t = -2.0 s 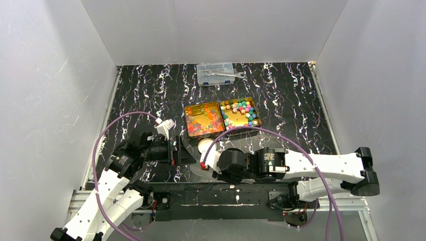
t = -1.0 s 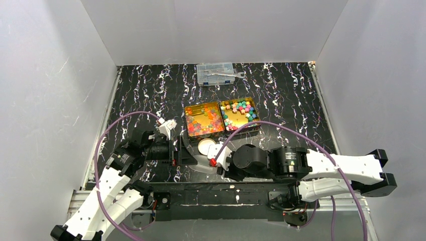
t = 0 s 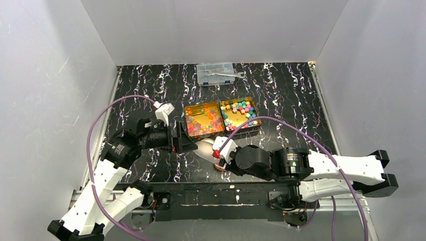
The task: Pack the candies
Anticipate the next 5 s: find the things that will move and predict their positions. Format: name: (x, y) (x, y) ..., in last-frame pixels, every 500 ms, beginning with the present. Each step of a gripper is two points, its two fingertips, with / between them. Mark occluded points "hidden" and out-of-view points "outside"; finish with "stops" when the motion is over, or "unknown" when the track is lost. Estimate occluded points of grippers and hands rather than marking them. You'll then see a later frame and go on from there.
gold tin of colourful round candies: (240, 116) (240, 116) (240, 116) (240, 116) (240, 116) (240, 116) (241, 117) (240, 120) (238, 124) stops
clear plastic scoop: (220, 158) (235, 134) (246, 119) (245, 118) (244, 117) (243, 117) (243, 119) (241, 122) (239, 125) (241, 126) (245, 127)
robot's left gripper: (185, 144)/(197, 147) (175, 141)/(190, 145) (175, 150)/(189, 155) (182, 153)/(195, 158) stops
robot's right gripper: (223, 163)/(226, 156) (234, 141)/(239, 135) (250, 120)/(254, 115) (259, 114)/(261, 107) (264, 112)/(265, 105) (268, 115)/(268, 109) (266, 121)/(265, 115) (258, 124)/(257, 118) (250, 130)/(250, 125) (246, 136)/(246, 130) (245, 133)/(246, 127)

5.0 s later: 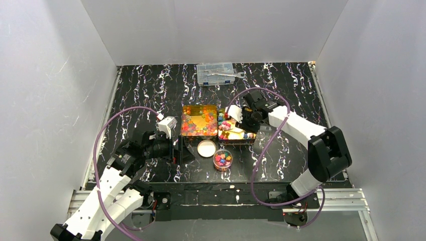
clear plastic scoop: (245, 127) (249, 129) (246, 135) (237, 147) (239, 155) (239, 162) (240, 168) (241, 165) (244, 156) (255, 142) (265, 132)
robot's right gripper: (248, 132)/(249, 126) (250, 131)/(252, 126) (245, 140)/(247, 134) (242, 152)/(245, 146) (244, 168)/(248, 163) (245, 176)/(249, 170) (244, 175)/(249, 170) (245, 173)/(250, 168) (247, 163)/(252, 159) (253, 143)/(259, 140) (264, 124)/(271, 123)

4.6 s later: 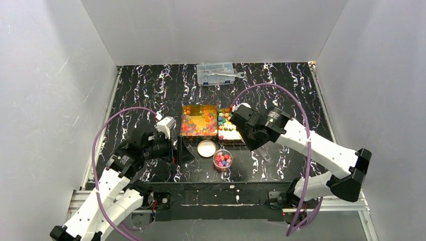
clear plastic scoop: (256, 140) (266, 130) (275, 121) (282, 114) stops
robot's right gripper: (251, 146)/(257, 143) (262, 127)/(268, 125) (278, 116)/(284, 116) (280, 117)/(285, 118) (279, 119)/(284, 120) (278, 119)/(285, 120) (277, 111)/(290, 114) (254, 117)/(267, 116) (227, 132)/(237, 128) (212, 146)/(218, 142) (203, 153)/(209, 150)

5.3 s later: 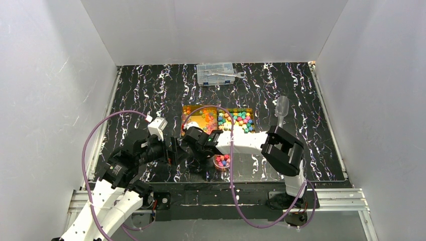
gold jar lid with white lining: hidden hidden hidden hidden (203, 158) (203, 177) (198, 186) (193, 186) (192, 185) (198, 179) (200, 169)
robot's left gripper: (175, 149)/(189, 155) (175, 149)/(189, 155) (174, 149)/(188, 156) (176, 147)/(186, 160) (181, 147)/(186, 170) (190, 159)/(185, 186) (190, 173)/(183, 191) (188, 180)/(186, 184) (188, 180)/(187, 182) (191, 173)/(191, 175) (193, 166)/(193, 167)
robot's right gripper: (198, 156)/(202, 153) (199, 155)/(199, 155) (197, 160)/(197, 160) (191, 156)/(191, 156) (203, 166)/(203, 166) (208, 191)/(208, 191) (202, 192)/(202, 192) (201, 192)/(201, 192) (204, 192)/(200, 186) (216, 177)/(215, 162) (213, 167)/(218, 155)

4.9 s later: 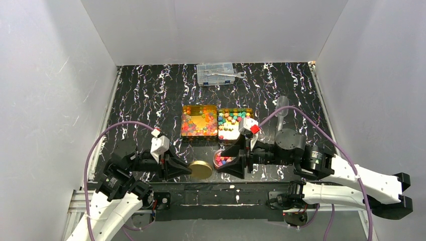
gold jar lid with white lining: (200, 170) (201, 166) (200, 163) (200, 161) (201, 160) (203, 160) (212, 158) (221, 155) stops
robot's left gripper: (192, 169)/(192, 171) (194, 167)/(194, 168) (193, 167)/(193, 168) (193, 166)/(193, 166) (194, 165)/(194, 165) (193, 164)/(195, 167) (194, 161)/(200, 164) (198, 160)/(205, 160) (200, 159)/(207, 159) (206, 159)/(211, 159) (210, 159)/(214, 159)
robot's right gripper: (218, 169)/(221, 155) (211, 168)/(216, 157) (209, 162)/(213, 155) (212, 157)/(213, 154) (210, 160)/(211, 159) (213, 160)/(214, 159) (222, 157)/(223, 156) (230, 156)/(231, 156) stops

